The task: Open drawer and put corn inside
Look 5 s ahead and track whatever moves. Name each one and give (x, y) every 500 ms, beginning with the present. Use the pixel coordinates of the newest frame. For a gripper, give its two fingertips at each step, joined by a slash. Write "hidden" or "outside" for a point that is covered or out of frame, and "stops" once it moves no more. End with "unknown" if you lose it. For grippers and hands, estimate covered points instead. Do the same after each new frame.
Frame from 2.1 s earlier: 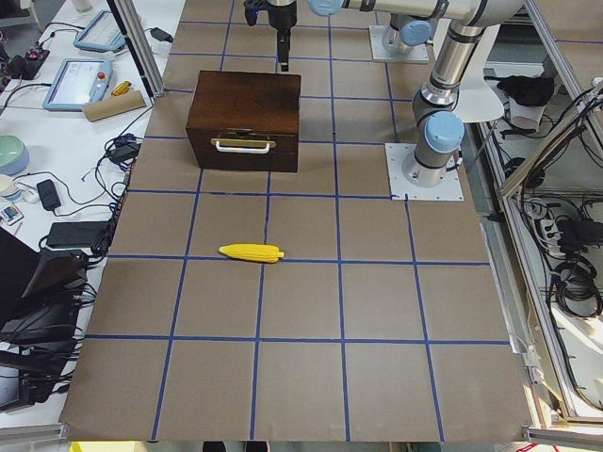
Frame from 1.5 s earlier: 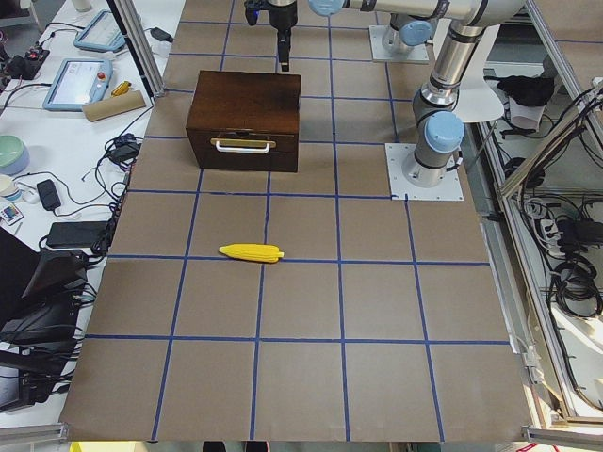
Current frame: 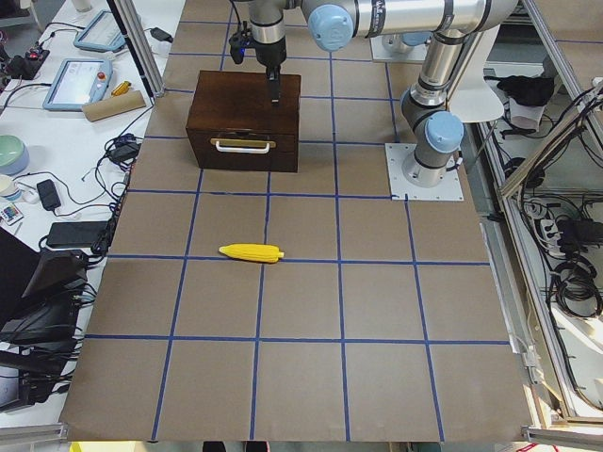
wooden drawer with white handle: (243, 130) (243, 130) (243, 130) (243, 130) (243, 130) (243, 130) (243, 134) (242, 139) (242, 144) (242, 151) (241, 157)
black robot gripper: (275, 103)/(275, 98) (262, 139)/(263, 131) (249, 175)/(250, 164) (239, 187)/(241, 169) (235, 180)/(237, 156) (237, 182)/(239, 158) (238, 187)/(240, 163) (238, 193)/(240, 169) (240, 200)/(241, 176) (243, 209)/(244, 184) (245, 217)/(246, 192)

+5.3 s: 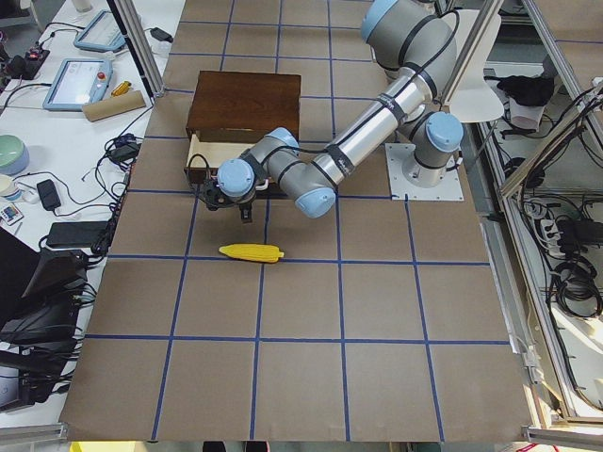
yellow corn cob: (252, 252) (252, 252) (252, 252) (252, 252) (252, 252) (252, 252) (252, 252) (252, 252) (251, 252) (249, 244) (243, 222)
black robot gripper: (247, 222)/(248, 197) (243, 217)/(245, 193) (243, 230)/(245, 206) (243, 246)/(245, 221) (244, 254)/(246, 229) (245, 261)/(247, 237) (246, 268)/(248, 244) (246, 266)/(247, 248) (245, 263)/(246, 249) (242, 254)/(243, 240) (236, 231)/(237, 218)

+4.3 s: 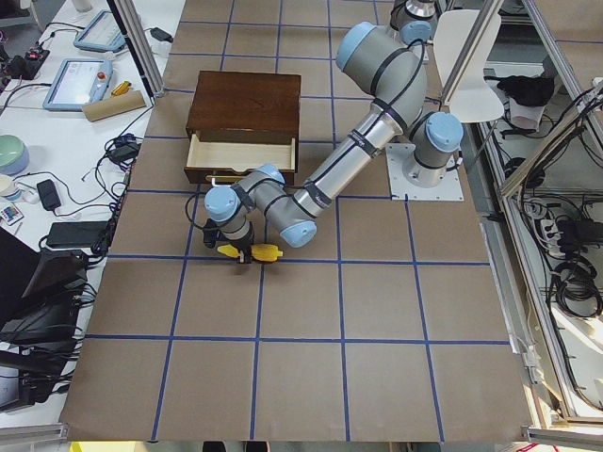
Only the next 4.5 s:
yellow corn cob: (251, 252) (245, 231) (240, 207) (238, 162) (239, 142) (239, 149) (239, 156) stops
black robot gripper: (245, 263)/(246, 249) (239, 240)/(240, 226) (233, 216)/(234, 202) (232, 170)/(233, 157) (236, 148)/(237, 135) (240, 130)/(241, 118) (245, 113)/(246, 101) (255, 93)/(255, 84) (273, 73)/(273, 69) (283, 73)/(283, 69)

